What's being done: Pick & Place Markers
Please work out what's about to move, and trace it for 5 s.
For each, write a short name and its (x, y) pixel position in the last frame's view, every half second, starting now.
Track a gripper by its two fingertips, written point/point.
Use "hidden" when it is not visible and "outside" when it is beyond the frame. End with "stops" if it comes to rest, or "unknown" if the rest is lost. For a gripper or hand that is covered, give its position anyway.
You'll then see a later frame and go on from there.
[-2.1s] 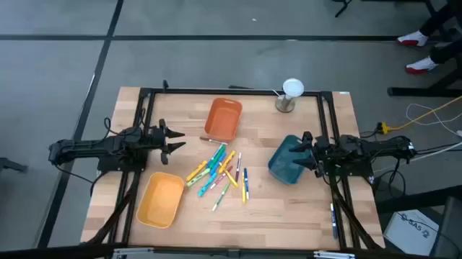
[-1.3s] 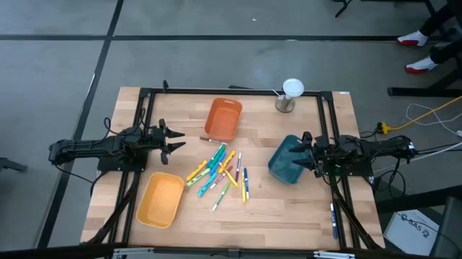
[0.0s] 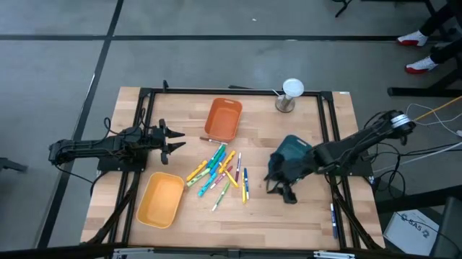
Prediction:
yellow marker: (227, 162) (227, 162) (227, 162) (227, 162) (227, 162) (225, 161) (223, 159) (217, 159) (205, 161) (198, 164) (197, 158)
yellow marker: (196, 170) (196, 170) (196, 170) (196, 170) (196, 170) (195, 170) (193, 168) (188, 165) (183, 161) (177, 157) (173, 152)
thin light blue marker: (214, 155) (214, 155) (214, 155) (214, 155) (214, 155) (214, 154) (214, 151) (212, 149) (207, 151) stops
robot's right gripper: (266, 194)/(263, 182) (246, 195)/(243, 183) (233, 181)/(230, 169) (229, 166)/(223, 157) (232, 160)/(227, 154) (231, 161)/(227, 156) (231, 161)/(230, 159) (228, 162)/(227, 160) (213, 162)/(212, 159) (210, 169)/(209, 166) (204, 152)/(204, 148)

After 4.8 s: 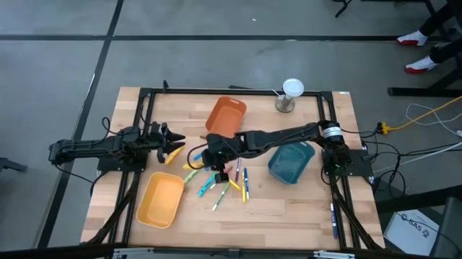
yellow marker: (195, 166) (199, 145) (200, 140) (204, 147) (202, 149) (199, 152) (195, 155) (193, 154) (195, 148) (198, 142) (201, 137)
yellow marker: (174, 155) (171, 149) (165, 147) (160, 145) (158, 144) stops
robot's left gripper: (186, 138)/(185, 143) (186, 138)/(185, 143) (186, 138)/(185, 144) (186, 136)/(186, 142) (193, 141)/(193, 144) (199, 146)/(199, 149) (200, 153)/(201, 155) (202, 153)/(202, 154) (202, 151)/(202, 152) (204, 145)/(204, 147) (206, 138)/(206, 140)
robot's right gripper: (204, 165)/(203, 161) (205, 145)/(205, 141) (205, 141)/(205, 138) (215, 147)/(214, 144) (213, 140)/(211, 138) (208, 147)/(206, 145) (201, 146)/(199, 144) (202, 146)/(199, 144) (205, 149)/(201, 142) (212, 150)/(210, 138) (210, 139)/(210, 127)

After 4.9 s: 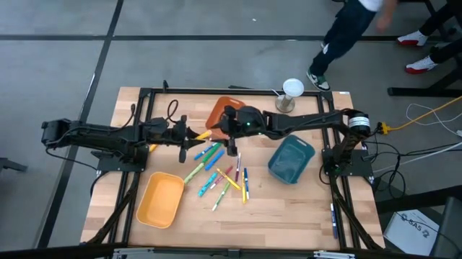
yellow marker: (201, 137) (202, 135) (203, 133) (203, 134) (205, 136) hidden hidden hidden hidden (238, 149) (234, 151)
robot's left gripper: (206, 138)/(206, 141) (207, 133)/(207, 136) (209, 133)/(209, 136) (209, 133)/(209, 136) (209, 132)/(210, 141) (207, 130)/(207, 140) (207, 130)/(207, 140) (212, 134)/(212, 144) stops
robot's right gripper: (211, 140)/(211, 128) (209, 135)/(210, 124) (207, 133)/(207, 125) (207, 131)/(207, 127) (208, 134)/(208, 130) (214, 143)/(214, 139) (226, 145)/(227, 141) (235, 146)/(236, 142) (237, 146)/(238, 142) (237, 149)/(238, 146) (233, 148)/(233, 145)

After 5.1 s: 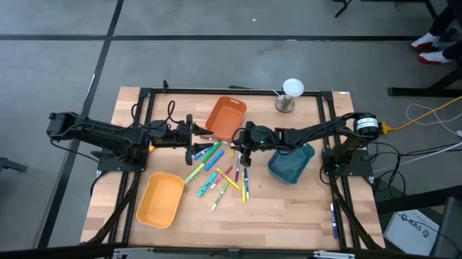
yellow marker: (233, 151) (233, 143) (235, 124) (232, 112) (232, 114) (235, 123) stops
robot's left gripper: (214, 133)/(214, 143) (213, 133)/(213, 144) (213, 134)/(213, 144) (213, 134)/(213, 144) (213, 134)/(213, 144) (213, 135)/(213, 145) (211, 143)/(211, 153) (207, 147)/(207, 156) (206, 138)/(207, 147) (205, 132)/(207, 140) (201, 135)/(203, 143)
robot's right gripper: (231, 149)/(231, 145) (232, 141)/(232, 138) (235, 121)/(236, 117) (234, 104)/(236, 102) (232, 107)/(234, 104) (228, 111)/(232, 102) (223, 140)/(223, 129) (224, 156)/(220, 144) (223, 162)/(219, 151) (224, 159)/(220, 151) (221, 156)/(218, 149)

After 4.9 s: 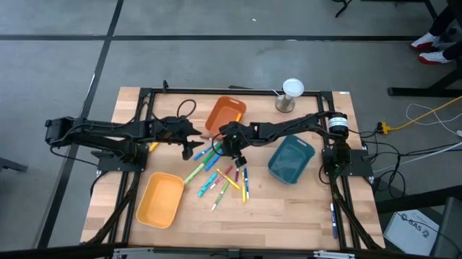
yellow marker: (237, 124) (236, 123) (236, 123) (234, 122) (232, 120) (231, 120) (228, 119) (224, 119) (219, 119) (214, 119) (213, 119)
robot's right gripper: (222, 156)/(219, 149) (218, 160)/(215, 153) (217, 162)/(214, 156) (219, 162)/(217, 157) (220, 162)/(219, 160) (221, 161)/(218, 156) (226, 162)/(222, 156) (229, 160)/(228, 158) (225, 158)/(223, 155) (228, 161)/(227, 159) (235, 166)/(233, 163)

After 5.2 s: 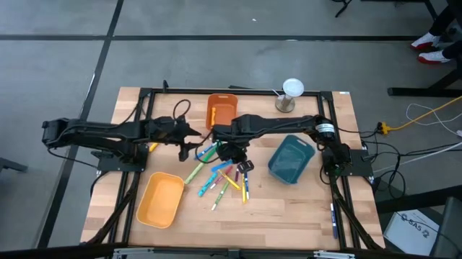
blue marker: (223, 165) (221, 160) (218, 153) (212, 135) (212, 127) (213, 117) (212, 114) (223, 99) (219, 99) (220, 103) (220, 107)
robot's left gripper: (201, 136)/(202, 145) (186, 135)/(188, 145) (181, 140)/(181, 150) (182, 155)/(178, 165) (183, 148)/(181, 158) (183, 142)/(182, 152) stops
robot's right gripper: (233, 163)/(231, 161) (234, 164)/(233, 161) (226, 156)/(225, 153) (217, 140)/(217, 136) (216, 133)/(217, 130) (216, 125)/(218, 122) (215, 122)/(217, 119) (225, 108)/(228, 106) (222, 109)/(224, 107) (224, 117)/(226, 116) (225, 119)/(228, 117)

